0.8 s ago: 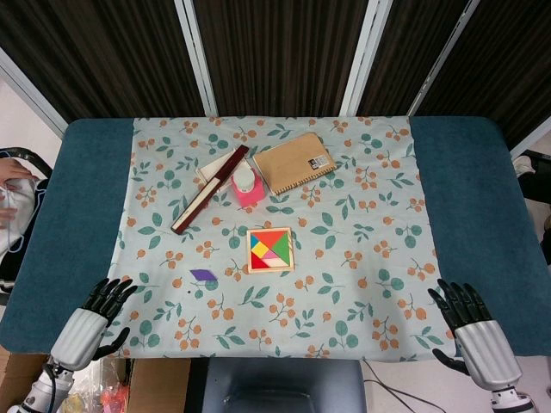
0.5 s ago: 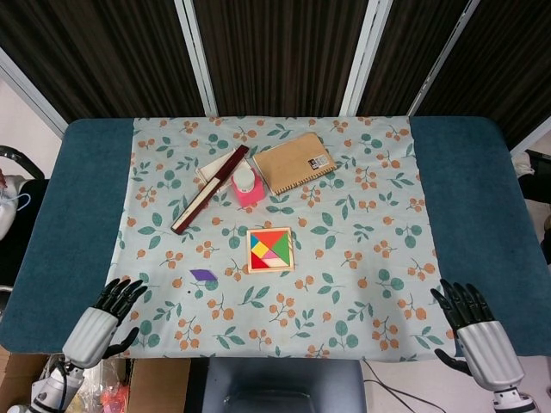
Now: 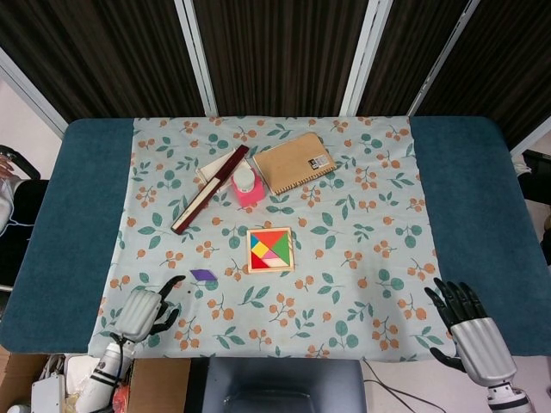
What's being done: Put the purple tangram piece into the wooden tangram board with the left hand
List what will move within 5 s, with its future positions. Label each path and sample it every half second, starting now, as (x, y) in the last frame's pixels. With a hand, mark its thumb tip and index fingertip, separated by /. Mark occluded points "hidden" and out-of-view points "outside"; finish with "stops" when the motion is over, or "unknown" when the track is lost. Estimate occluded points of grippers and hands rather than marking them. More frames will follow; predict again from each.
purple tangram piece: (203, 274) (203, 274) (203, 274) (203, 274) (216, 272) (249, 263) (268, 261) (277, 261) stops
left robot hand: (177, 311)/(183, 277) (199, 291)/(202, 266) (201, 282)/(203, 266) (201, 278)/(202, 269) (214, 275)/(215, 266) (247, 267)/(247, 257) (267, 265)/(267, 256) (275, 265)/(276, 256) (275, 266)/(276, 253) (276, 268)/(277, 251) (279, 272)/(280, 255)
right robot hand: (431, 349)/(426, 288) (432, 349)/(428, 288) (434, 349)/(429, 288) (433, 348)/(429, 287) (430, 349)/(425, 288) (430, 349)/(426, 288) (435, 348)/(432, 286) (440, 348)/(437, 285) (442, 348)/(440, 284) stops

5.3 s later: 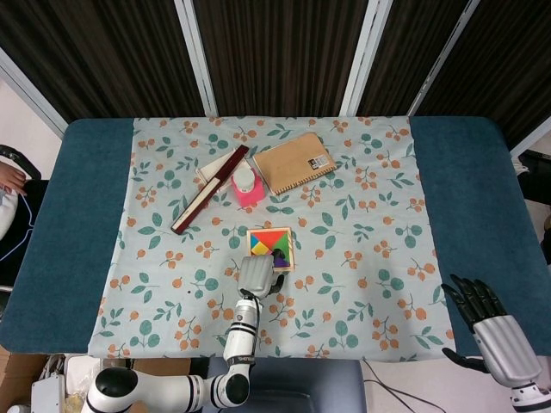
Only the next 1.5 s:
left robot hand: (282, 275)/(283, 257) (283, 276)/(284, 259) (286, 281)/(288, 263) (294, 285)/(297, 266)

